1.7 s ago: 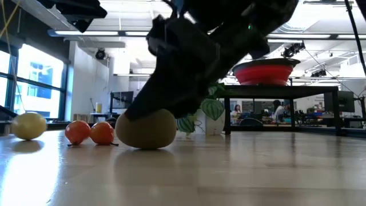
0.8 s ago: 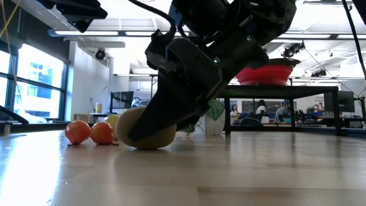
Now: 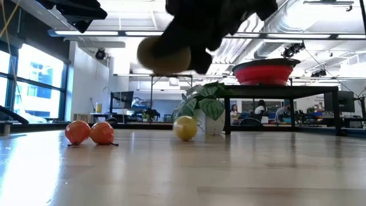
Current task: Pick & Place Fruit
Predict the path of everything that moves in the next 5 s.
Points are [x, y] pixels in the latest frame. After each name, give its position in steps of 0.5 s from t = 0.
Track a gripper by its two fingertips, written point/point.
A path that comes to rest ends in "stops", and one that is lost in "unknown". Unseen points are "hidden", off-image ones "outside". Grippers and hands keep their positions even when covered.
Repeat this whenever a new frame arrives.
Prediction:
brown kiwi: [164, 55] [195, 29] [221, 28] [239, 42] [256, 52] [269, 60] [273, 62] hidden hidden hidden hidden
yellow lemon: [185, 128] [232, 129] [281, 130] [339, 132] hidden hidden hidden hidden hidden hidden hidden
robot's right gripper: [151, 57]/[155, 74] [183, 26]/[189, 40] [212, 29]/[219, 38] [227, 43]/[236, 47] [245, 59]/[256, 60] [263, 68]/[276, 68] [261, 68]/[276, 68] [263, 59]/[277, 60] [259, 18]/[265, 29] [243, 1]/[245, 12] [227, 8]/[228, 19]

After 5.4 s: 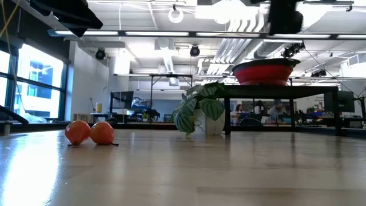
yellow lemon: hidden hidden hidden hidden hidden hidden hidden hidden [365, 137] [328, 143] [258, 154]
robot's left gripper: [101, 25]/[95, 19] [101, 26]/[95, 20] [101, 26]/[95, 20] [101, 26]/[95, 20] [101, 26]/[95, 20] [98, 31]/[92, 25] [92, 41]/[87, 36] [92, 41]/[87, 36] [92, 41]/[87, 36] [84, 53]/[78, 48] [82, 53]/[77, 48]
robot's right gripper: [267, 22]/[268, 34] [310, 28]/[315, 37] outside outside outside outside outside outside outside [298, 88]/[298, 88] [248, 68]/[248, 69]

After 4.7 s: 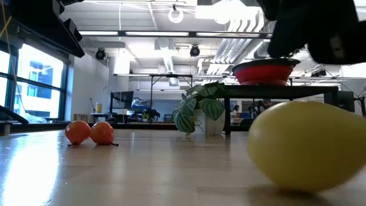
yellow lemon: [310, 146] [223, 160] [203, 154] [117, 156] [57, 154] [37, 152] [27, 149] [39, 148] [60, 150] [98, 150] [123, 148]
robot's left gripper: [83, 53]/[78, 48] [81, 54]/[76, 48] [81, 54]/[76, 48] [82, 55]/[77, 49] [91, 55]/[83, 46] [63, 51]/[40, 39] [63, 55]/[41, 43] [28, 33]/[27, 33] outside [95, 50]/[84, 44] [128, 81]/[46, 35]
robot's right gripper: [273, 58]/[273, 58] [251, 71]/[251, 71] [238, 36]/[238, 37] [237, 16]/[237, 17] [204, 33]/[204, 34] [197, 39]/[197, 39] [201, 34]/[201, 34] [204, 33]/[204, 33] [211, 20]/[211, 20] outside outside

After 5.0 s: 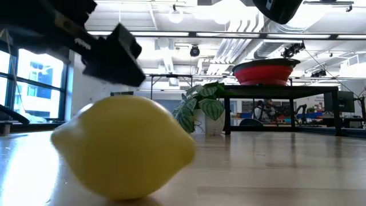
yellow lemon: [123, 148] [134, 138] [140, 138] [146, 137] [151, 134] [178, 55] [199, 9] [194, 12] [186, 11] [186, 15] [187, 16]
robot's left gripper: [128, 81]/[46, 35] [148, 133]/[85, 113] [166, 150]/[125, 143] [162, 152]/[131, 145] [161, 152]/[138, 147] [192, 77]/[177, 46] [215, 13]/outside [209, 27]/[203, 6] [199, 19]/outside [199, 24]/[188, 2] [200, 26]/[191, 5]
robot's right gripper: outside outside outside outside outside outside outside outside outside outside [194, 3]/[194, 12]

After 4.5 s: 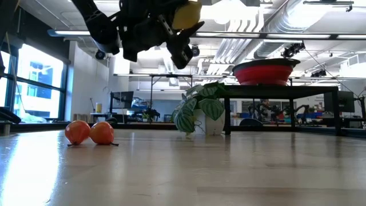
yellow lemon: [186, 15] [187, 16] [187, 17] [188, 18] [189, 18] [190, 19] [195, 20] [220, 24] [242, 36] [254, 51] [260, 56]
robot's left gripper: [199, 24]/[188, 2] [200, 26]/[191, 5] [200, 27]/[191, 5] [201, 28]/[191, 6] [201, 28]/[191, 6] [206, 31]/[195, 4] [194, 34]/[183, 11] [188, 36]/[178, 15] [179, 20]/[172, 9] [174, 9]/[168, 1] [174, 8]/outside
robot's right gripper: outside [194, 3]/[194, 12] [181, 19]/[180, 24] [179, 18]/[179, 22] [179, 18]/[179, 22] [180, 18]/[180, 22] [184, 20]/[184, 22] [206, 14]/[210, 16] [232, 41]/[238, 41] [249, 57]/[256, 57] [247, 56]/[261, 54]

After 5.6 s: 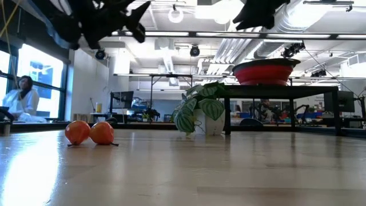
robot's left gripper: [151, 2]/outside [137, 21]/[131, 12] [127, 48]/[124, 40] [119, 42]/[117, 34] [112, 60]/[112, 53] [103, 60]/[99, 53] [96, 69]/[91, 61] [96, 72]/[88, 59] [93, 98]/[86, 86] [86, 124]/[77, 116] [87, 141]/[76, 132]
robot's right gripper: [233, 22]/[236, 29] [219, 19]/[219, 23] [212, 27]/[212, 29] [211, 20]/[210, 21] [212, 36]/[212, 36] stops

